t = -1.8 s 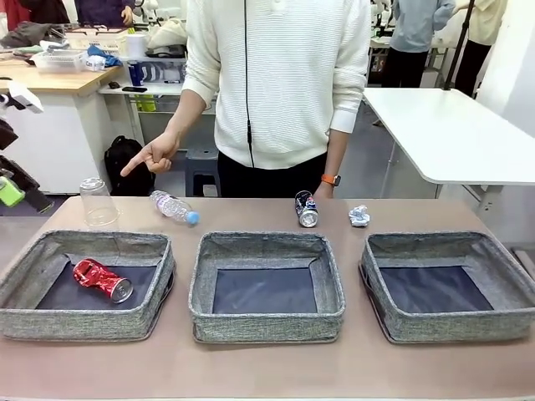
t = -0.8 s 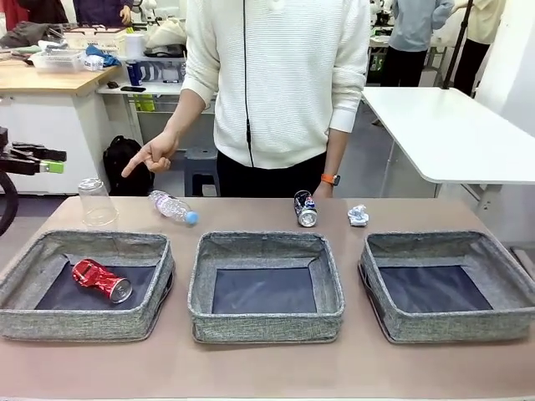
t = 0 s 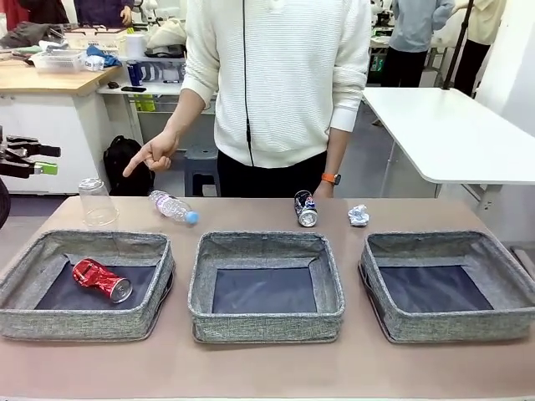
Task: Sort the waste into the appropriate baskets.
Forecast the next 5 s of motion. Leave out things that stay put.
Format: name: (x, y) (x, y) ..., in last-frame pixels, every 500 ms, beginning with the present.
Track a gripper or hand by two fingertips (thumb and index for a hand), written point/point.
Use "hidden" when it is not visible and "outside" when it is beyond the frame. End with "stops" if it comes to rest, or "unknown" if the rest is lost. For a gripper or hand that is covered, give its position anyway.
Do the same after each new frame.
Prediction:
clear plastic cup: (99, 203) (99, 203) (99, 203) (105, 204) (109, 206) (112, 207) (116, 208) (108, 197) (97, 184) (77, 176) (45, 174)
hand on the left: (155, 160)/(125, 175) (156, 161)/(125, 176) (156, 161)/(125, 177) (156, 162)/(126, 177) (156, 162)/(127, 178) (156, 162)/(127, 178) (156, 162)/(128, 179) (156, 162)/(132, 177) (156, 161)/(138, 174) (165, 170)/(152, 180) (188, 192)/(179, 200)
hand on the right: (313, 201)/(319, 210) (313, 201)/(319, 210) (313, 201)/(319, 210) (313, 201)/(319, 210) (313, 201)/(319, 210) (313, 201)/(319, 210) (313, 201)/(319, 210) (312, 202)/(318, 210) (311, 202)/(317, 210) (307, 201)/(312, 210) (298, 198)/(304, 207)
robot's left gripper: (56, 171)/(60, 153) (69, 196)/(73, 176) (80, 205)/(84, 187) (92, 206)/(96, 189) (102, 211)/(107, 195) (109, 214)/(114, 198) (114, 213)/(117, 200) (117, 209)/(118, 204) (110, 199)/(110, 199) (62, 150)/(62, 150) (35, 172)/(35, 172)

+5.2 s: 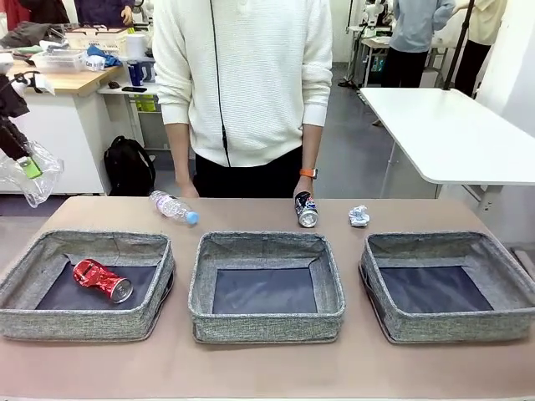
clear plastic cup: (32, 173) (27, 160) (35, 130) (120, 145) (209, 132) (228, 113) (246, 94) (257, 83) stops
hand on the left: (196, 200)/(190, 208) (202, 200)/(196, 208) (222, 200)/(215, 209) (229, 200)/(222, 209) stops
hand on the right: (294, 197)/(300, 206) (302, 199)/(308, 208) (316, 200)/(321, 209) (320, 202)/(326, 211) (324, 203)/(329, 211) (323, 203)/(329, 211) (322, 202)/(328, 211) (322, 202)/(328, 211) (322, 202)/(328, 210) (328, 197)/(338, 206) (361, 181)/(390, 197)
robot's left gripper: (35, 175)/(36, 175) (30, 169)/(30, 169) (45, 136)/(45, 136) (134, 145)/(133, 145) (214, 125)/(213, 125) (253, 98)/(252, 98) (262, 79)/(261, 79) stops

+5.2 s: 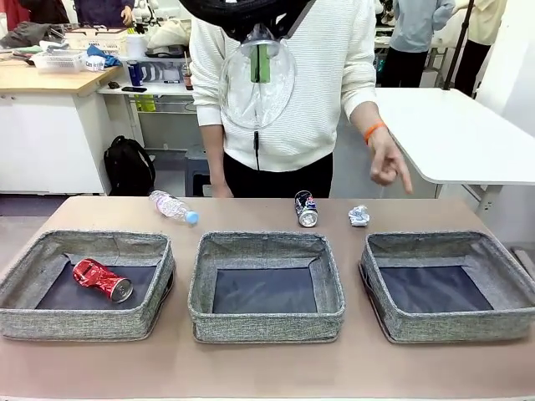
clear plastic cup: (257, 83) (257, 83) (317, 110) (391, 242) (426, 283) (439, 269) (442, 269) (442, 274) (443, 280) stops
hand on the left: (231, 200)/(224, 209) (228, 200)/(222, 208) (228, 200)/(221, 208) (227, 200)/(221, 208) (227, 200)/(221, 208) (228, 200)/(221, 208) (228, 200)/(222, 208) (228, 200)/(222, 208) (228, 200)/(222, 208) (214, 200)/(207, 208) (205, 198)/(198, 207)
hand on the right: (374, 175)/(410, 193) (374, 195)/(410, 216) (375, 195)/(410, 216) (375, 195)/(410, 216) (374, 195)/(410, 216) (374, 194)/(409, 216) (373, 192)/(407, 214) (373, 190)/(406, 211) (372, 187)/(404, 209) (330, 189)/(343, 203) (309, 196)/(315, 205)
robot's left gripper: (263, 81)/(262, 81) (263, 81)/(262, 81) (308, 93)/(307, 94) (406, 228)/(405, 228) (430, 272)/(429, 272) (439, 254)/(438, 254) (467, 245)/(421, 252) (468, 236)/(414, 245) (464, 226)/(405, 235) (341, 143)/(290, 160) (184, 107)/(155, 153)

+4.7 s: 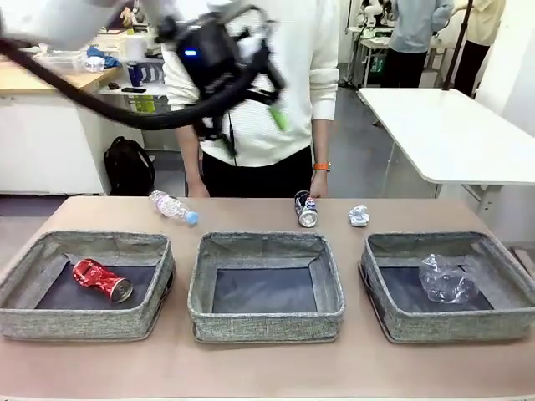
hand on the left: (207, 200)/(201, 208) (204, 198)/(197, 207) (205, 197)/(198, 207) (219, 198)/(212, 207) (225, 198)/(217, 207) stops
hand on the right: (312, 195)/(318, 205) (307, 196)/(313, 205) (305, 197)/(311, 207) (311, 200)/(317, 208) (315, 200)/(321, 209) (301, 162)/(307, 183) (290, 151)/(306, 179) stops
robot's left gripper: (274, 128)/(230, 156) (122, 83)/(102, 141) outside outside outside stops
robot's right gripper: outside outside outside outside outside outside outside outside (454, 235)/(423, 200) (409, 234)/(373, 218) (404, 234)/(368, 218)

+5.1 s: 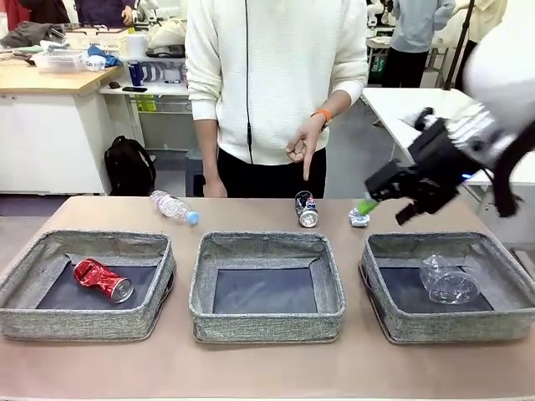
dark blue Pepsi can: (306, 209) (306, 209) (306, 209) (306, 209) (306, 209) (306, 209) (306, 209) (309, 209) (309, 208) (318, 209) (346, 212)
hand on the left: (225, 195)/(217, 204) (223, 195)/(216, 204) (224, 196)/(216, 205) (224, 196)/(217, 206) (224, 196)/(217, 206) (224, 196)/(217, 206) (224, 196)/(217, 206) (224, 196)/(217, 206) (224, 196)/(217, 206) (222, 197)/(215, 206) (214, 198)/(207, 207)
hand on the right: (287, 150)/(305, 180) (286, 150)/(304, 179) (287, 151)/(305, 179) (287, 152)/(305, 180) (286, 153)/(304, 182) (286, 154)/(303, 182) (285, 154)/(303, 183) (286, 154)/(303, 183) (286, 154)/(303, 183) (287, 153)/(298, 181) (299, 189)/(307, 200)
robot's right gripper: (397, 224)/(361, 211) (351, 201)/(315, 199) (339, 201)/(304, 199) (336, 203)/(303, 201) (325, 204)/(295, 203) (323, 209)/(294, 210) (314, 210)/(301, 210) (315, 212)/(301, 212) (314, 212)/(303, 212) (319, 215)/(307, 215) (359, 216)/(344, 217)

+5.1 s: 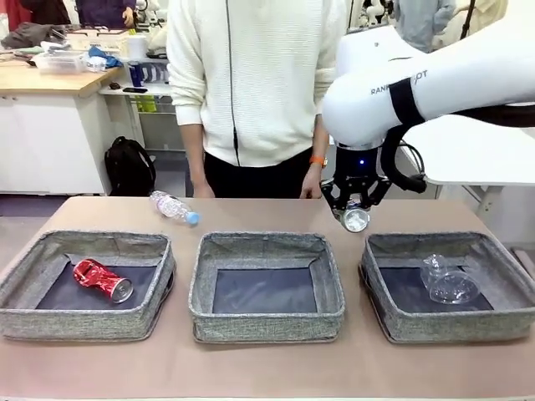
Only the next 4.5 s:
dark blue Pepsi can: (353, 212) (351, 214) (322, 183) (285, 144) (261, 96) (257, 37) (260, 36) (265, 46) (268, 53) (268, 53)
hand on the left: (212, 199)/(206, 207) (203, 199)/(197, 207) (206, 199)/(200, 207) (213, 199)/(206, 208) (219, 200)/(212, 208) (226, 200)/(219, 208) stops
hand on the right: (302, 198)/(309, 206) (300, 198)/(307, 206) (303, 199)/(309, 207) (306, 199)/(312, 208) (311, 200)/(317, 209) (317, 200)/(323, 210) stops
robot's right gripper: (359, 220)/(344, 220) (360, 222)/(345, 222) (324, 170)/(305, 171) (277, 129)/(254, 129) (276, 123)/(254, 123) (272, 50)/(247, 48) (274, 50)/(250, 49) (285, 71)/(262, 71) (283, 66)/(259, 65) (283, 66)/(259, 65)

